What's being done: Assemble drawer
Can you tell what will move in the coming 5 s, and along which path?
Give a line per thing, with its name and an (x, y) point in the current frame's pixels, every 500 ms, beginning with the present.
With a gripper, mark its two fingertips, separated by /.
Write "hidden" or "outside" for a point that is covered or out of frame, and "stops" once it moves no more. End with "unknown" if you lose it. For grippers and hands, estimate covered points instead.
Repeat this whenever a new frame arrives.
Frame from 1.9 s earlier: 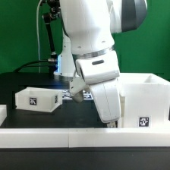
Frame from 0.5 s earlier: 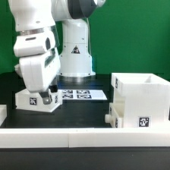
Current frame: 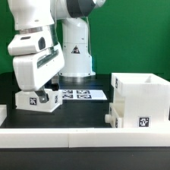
white drawer tray with knob: (39, 99) (39, 99) (39, 99) (39, 99) (39, 99) (39, 99) (39, 99) (39, 99) (39, 99) (40, 100) (42, 101)
gripper: (45, 101)/(54, 91) (39, 99)/(57, 90) (35, 91)/(58, 85) (36, 91)/(60, 86) (40, 89)/(63, 86) (45, 92)/(68, 91) (45, 100)/(68, 98) (49, 102)/(72, 101) (49, 103)/(67, 102) (56, 102)/(58, 102) (60, 102)/(62, 102)

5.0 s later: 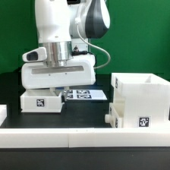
white drawer tray with knob: (42, 101) (53, 100) (65, 99) (62, 101) (59, 103) (67, 101) (74, 100) (78, 99) (92, 99) (94, 100) (96, 102)
gripper: (60, 102)/(62, 102) (81, 97)/(82, 97) (82, 97)/(84, 97) (71, 97)/(72, 97) (66, 98)/(67, 97) (63, 98)/(64, 97) (67, 96)/(67, 95) (69, 97)/(69, 96) (82, 95)/(81, 95) (83, 97)/(82, 96) (85, 97)/(84, 97)

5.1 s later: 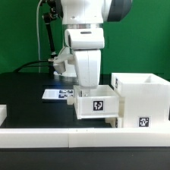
white drawer tray with knob: (96, 102) (99, 103) (99, 104) (101, 103) (105, 103) (109, 103) (109, 102) (110, 102) (110, 102) (110, 102) (112, 102)
gripper: (85, 98)/(85, 97) (89, 99)/(88, 99) (88, 100)/(88, 99) (91, 99)/(91, 99) (93, 99)/(93, 99) (98, 99)/(98, 98) (98, 99)/(98, 98) (97, 89)/(95, 83) (82, 86)/(79, 78) (75, 94)/(72, 84) (77, 105)/(75, 93)

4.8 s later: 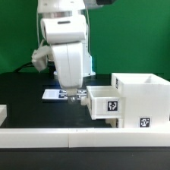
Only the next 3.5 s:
white drawer tray with knob: (110, 102) (115, 102) (120, 102) (125, 102) (130, 102) (137, 102) stops
gripper: (73, 103)/(71, 92) (88, 107)/(85, 95) (94, 107)/(90, 95) (104, 106)/(98, 94) (105, 106)/(100, 94) (116, 105)/(109, 93) (100, 107)/(94, 94) (85, 107)/(82, 95)

